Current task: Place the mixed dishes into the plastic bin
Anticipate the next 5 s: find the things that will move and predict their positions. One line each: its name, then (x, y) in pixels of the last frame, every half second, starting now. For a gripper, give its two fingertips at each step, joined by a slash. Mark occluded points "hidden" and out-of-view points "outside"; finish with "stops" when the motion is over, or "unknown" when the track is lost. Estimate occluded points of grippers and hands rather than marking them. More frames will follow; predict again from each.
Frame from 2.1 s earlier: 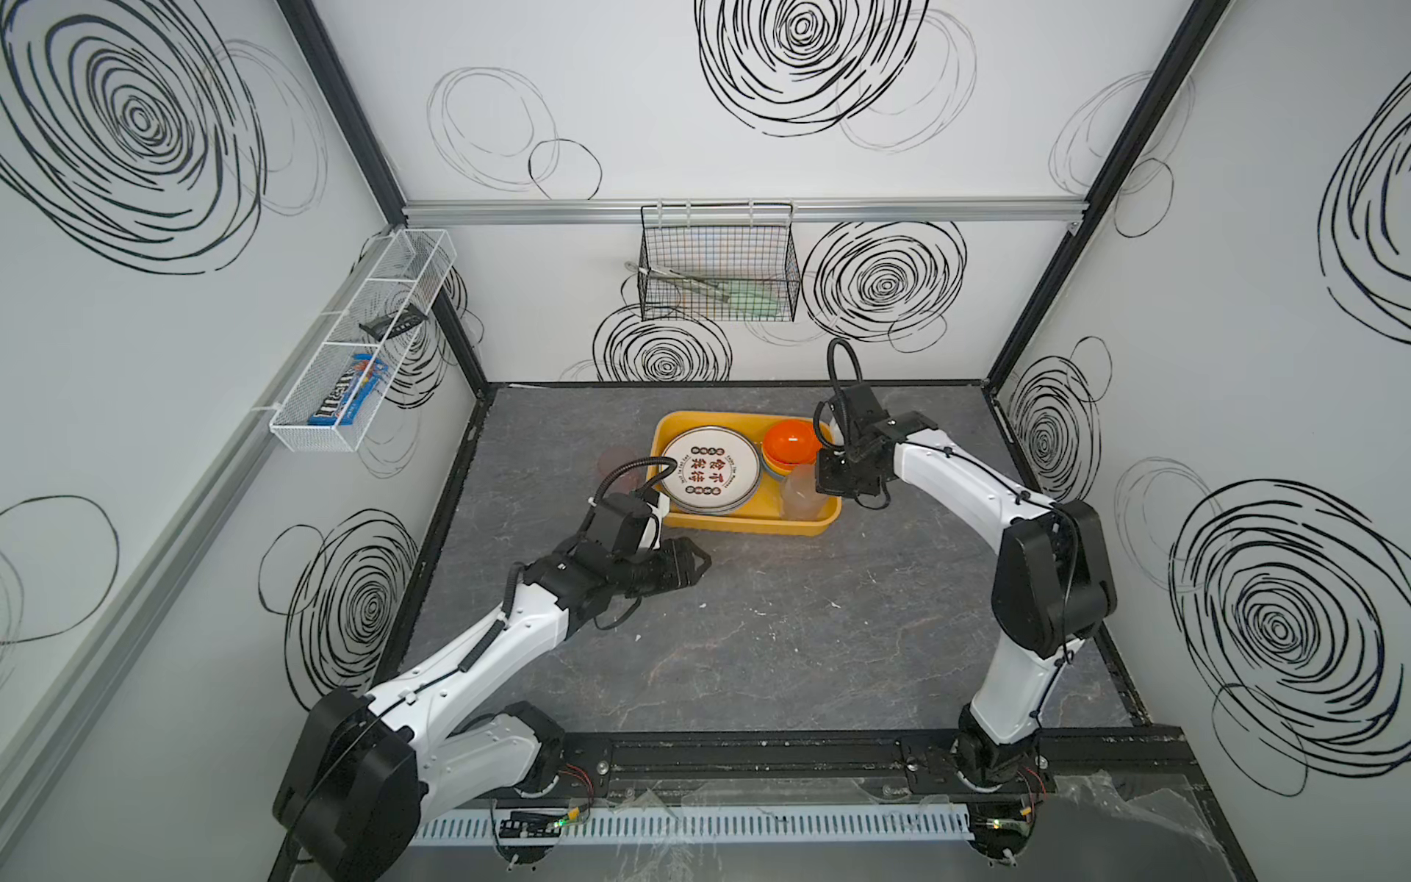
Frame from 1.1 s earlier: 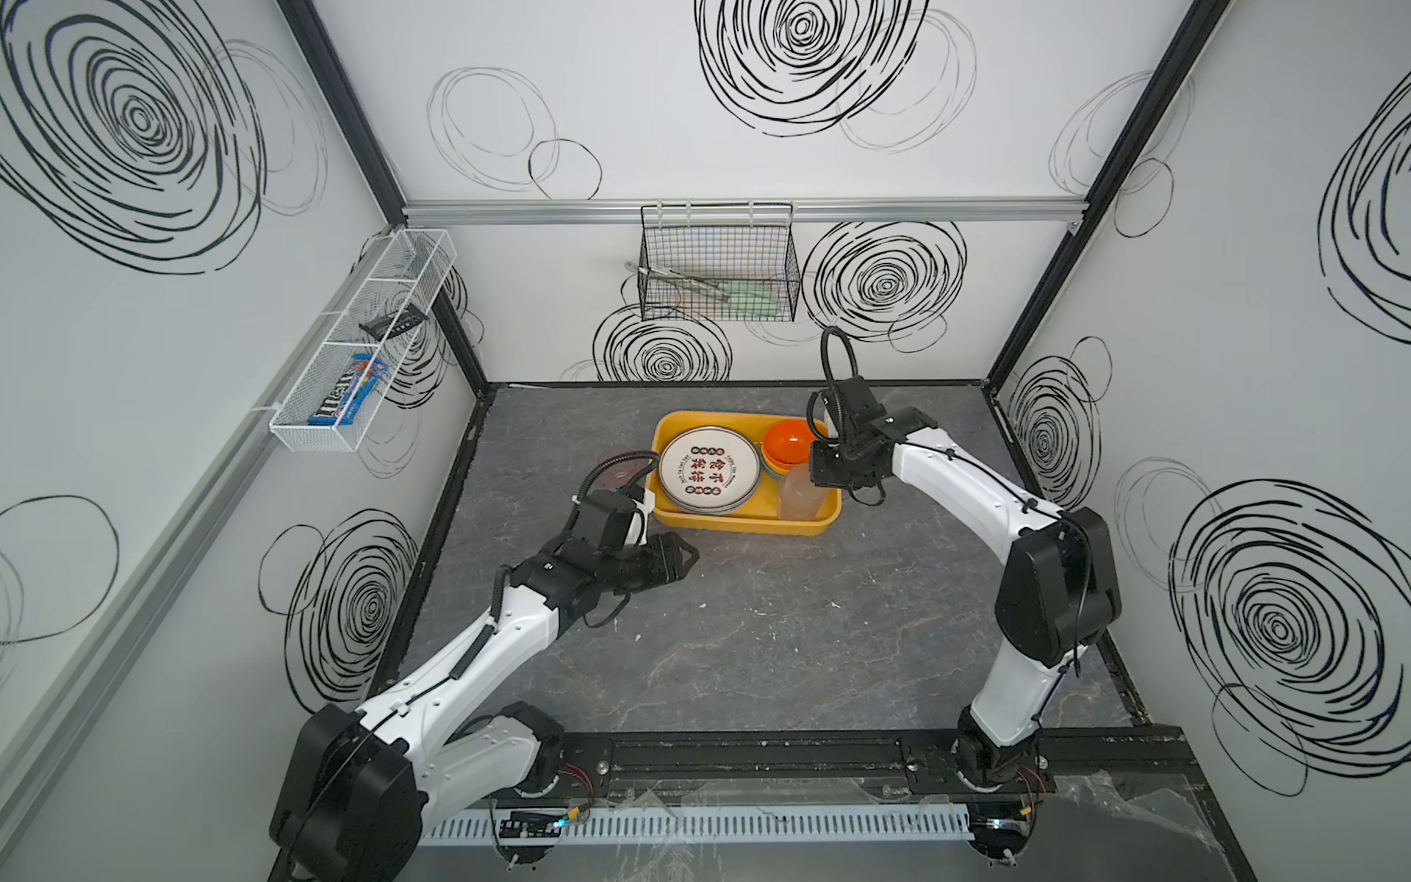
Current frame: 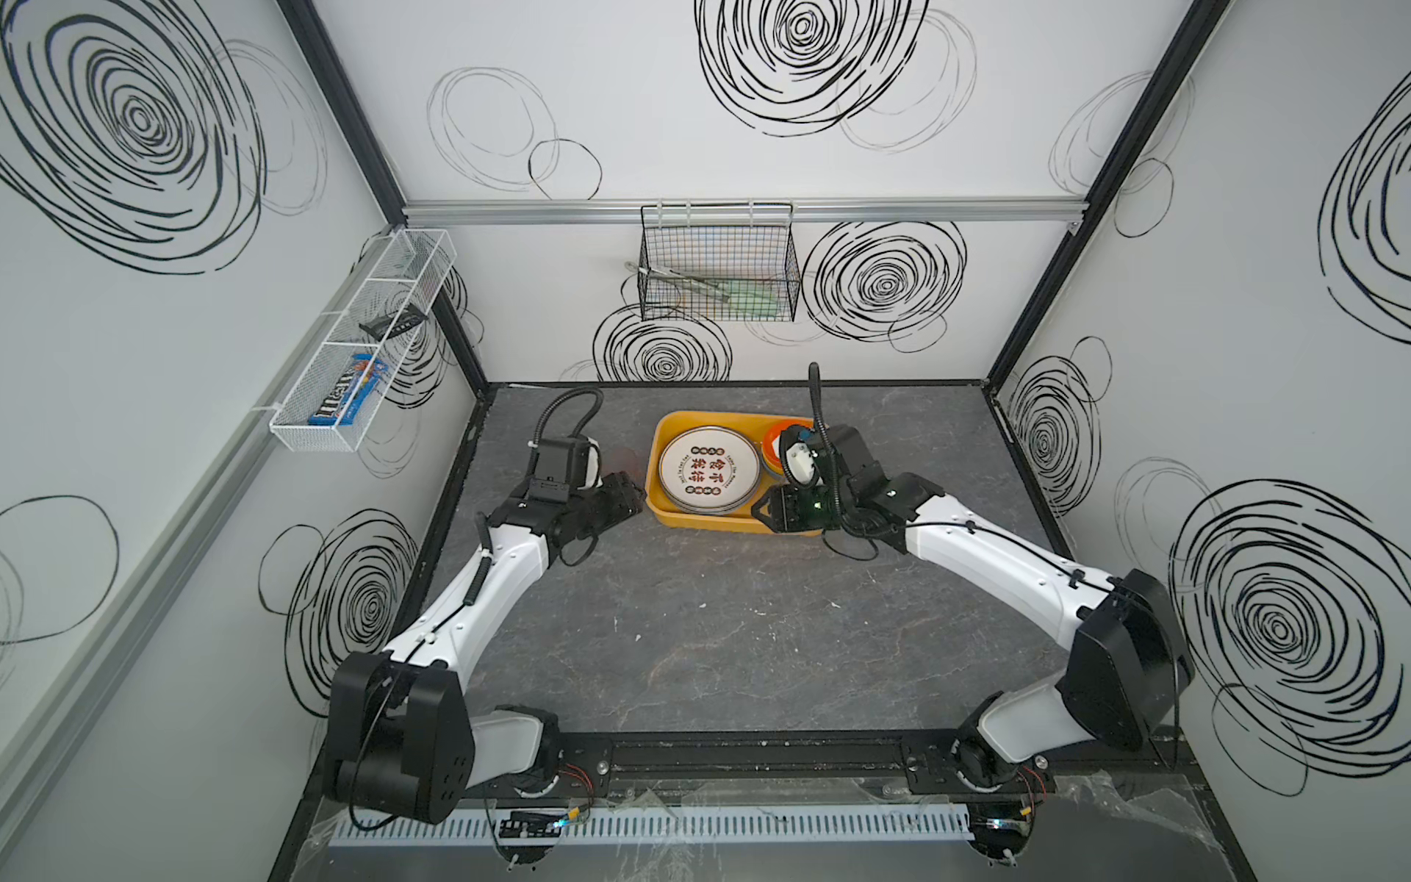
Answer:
translucent pink cup: (622, 472) (622, 472) (622, 472) (622, 472) (616, 466) (610, 458) (628, 470) (664, 493) (700, 516) (717, 515) (729, 508)
left gripper: (644, 501)/(635, 483) (615, 478)/(606, 463) (613, 467)/(604, 452) (612, 471)/(604, 456) (605, 470)/(599, 458) (598, 469)/(594, 458) (617, 481)/(613, 469) (655, 503)/(652, 489) (693, 525)/(691, 510) stops
right gripper: (758, 520)/(754, 505) (732, 531)/(723, 516) (730, 534)/(721, 518) (732, 534)/(723, 518) (733, 533)/(724, 517) (738, 527)/(729, 512) (739, 520)/(731, 505) (730, 520)/(722, 505) (721, 520)/(714, 505) (731, 516)/(726, 501) (746, 510)/(743, 495)

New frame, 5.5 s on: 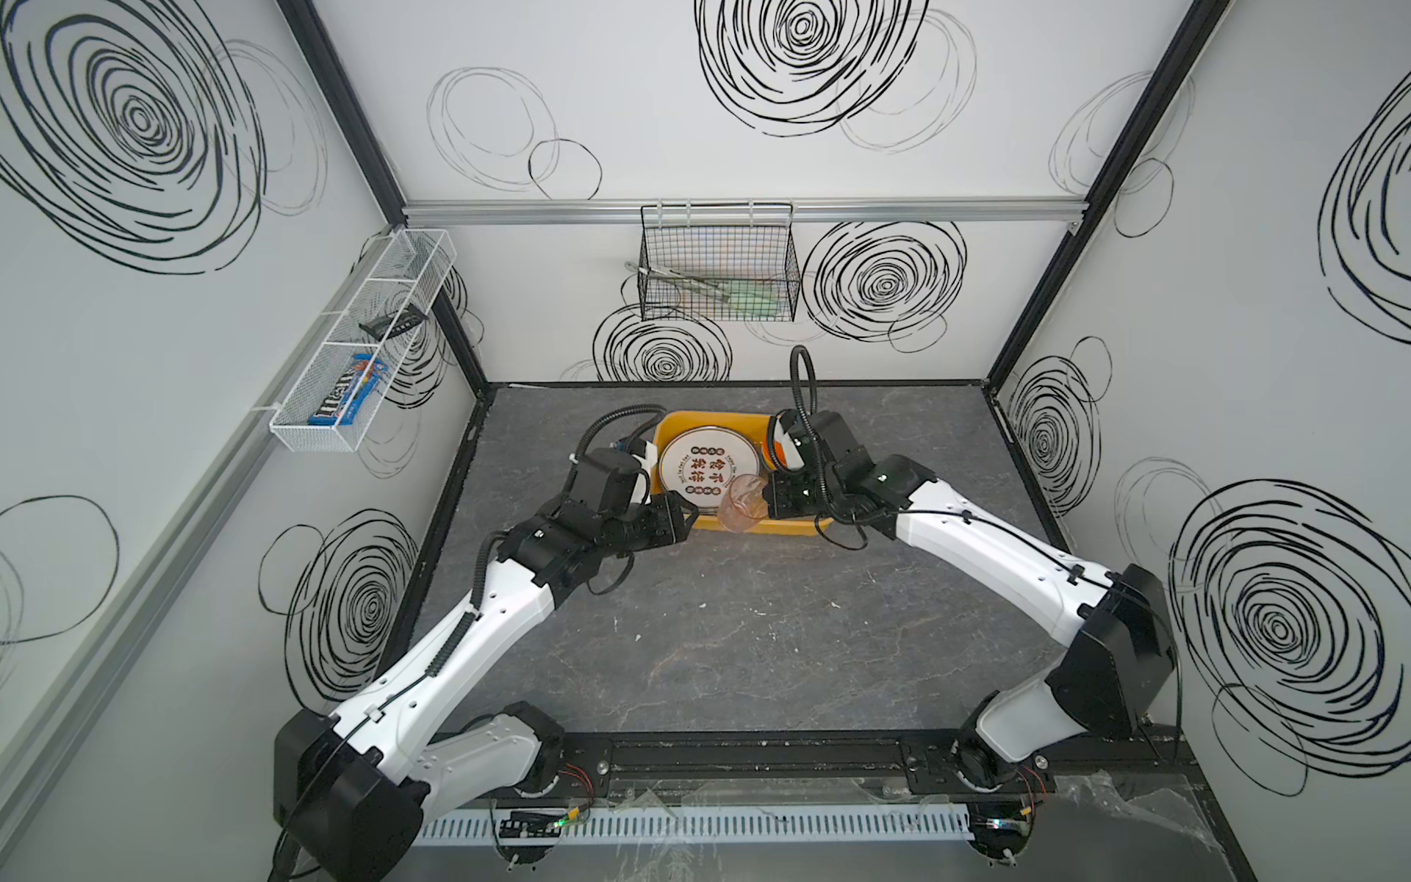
translucent pink cup: (741, 501) (791, 467) (820, 465) (823, 467) (823, 468) (816, 474) (809, 485) stops
left gripper: (699, 518)/(690, 501) (714, 520)/(705, 505) (719, 523)/(710, 507) (719, 526)/(710, 510) (719, 527)/(710, 512) (719, 529)/(710, 514) (718, 529)/(710, 514) (714, 526)/(705, 511) (698, 513)/(687, 496) (665, 498)/(651, 474) (611, 496)/(595, 459)
right gripper: (761, 505)/(761, 490) (809, 474)/(811, 461) (840, 470)/(842, 456) (843, 471)/(845, 458) (841, 473)/(843, 460) (836, 477)/(839, 464) (829, 480)/(833, 467) (831, 474)/(835, 459) (833, 473)/(832, 454) (847, 477)/(843, 452) (882, 485)/(893, 452)

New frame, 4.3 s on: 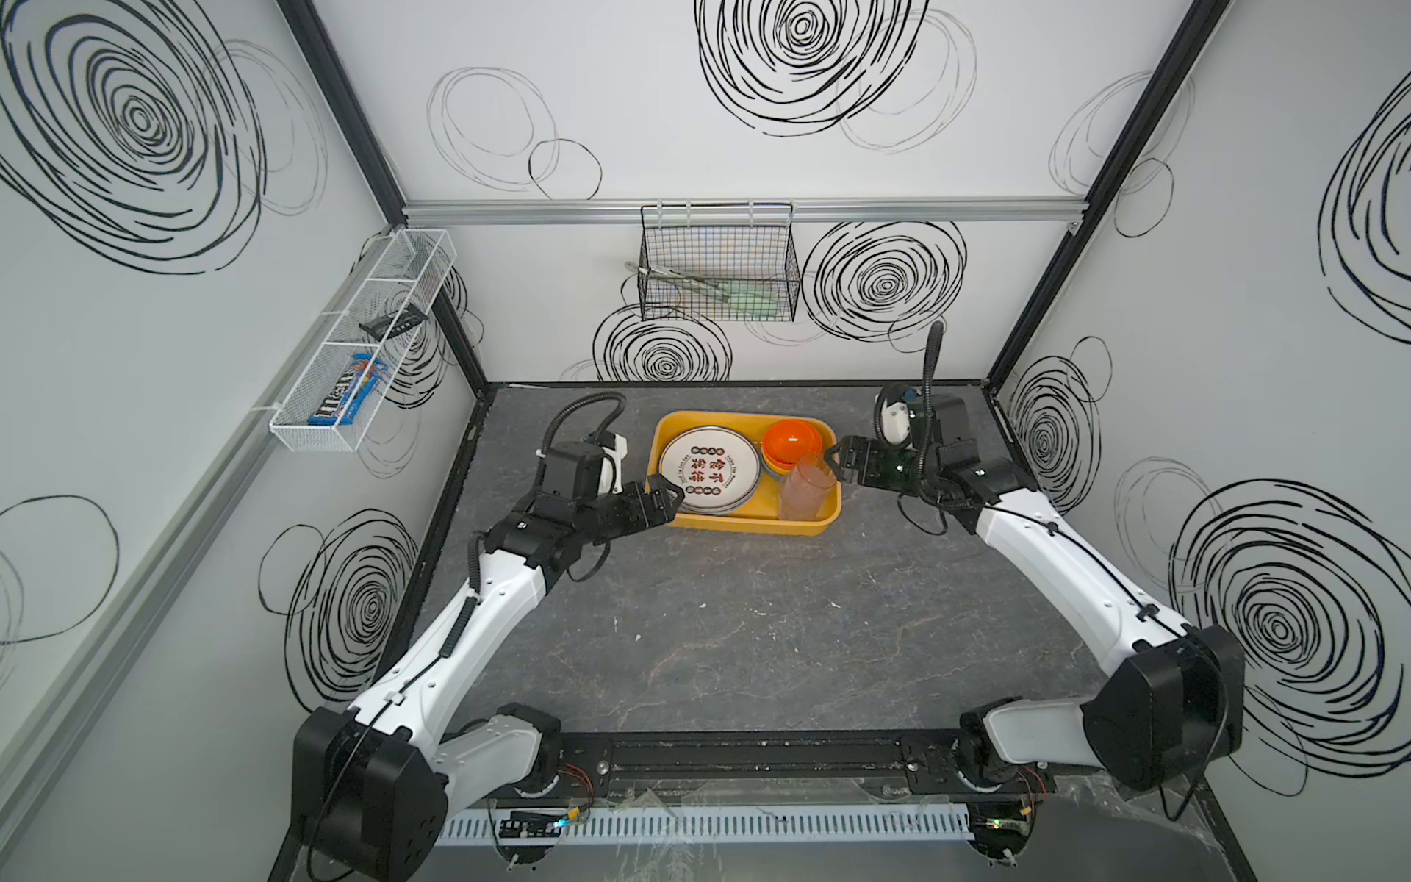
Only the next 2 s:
left gripper: (683, 498)/(670, 478) (629, 497)/(614, 464) (607, 512)/(593, 479) (603, 534)/(591, 505) (606, 538)/(593, 503)
right gripper: (836, 474)/(827, 452) (870, 482)/(876, 452) (896, 504)/(907, 474) (917, 530)/(928, 503) (924, 531)/(937, 505)

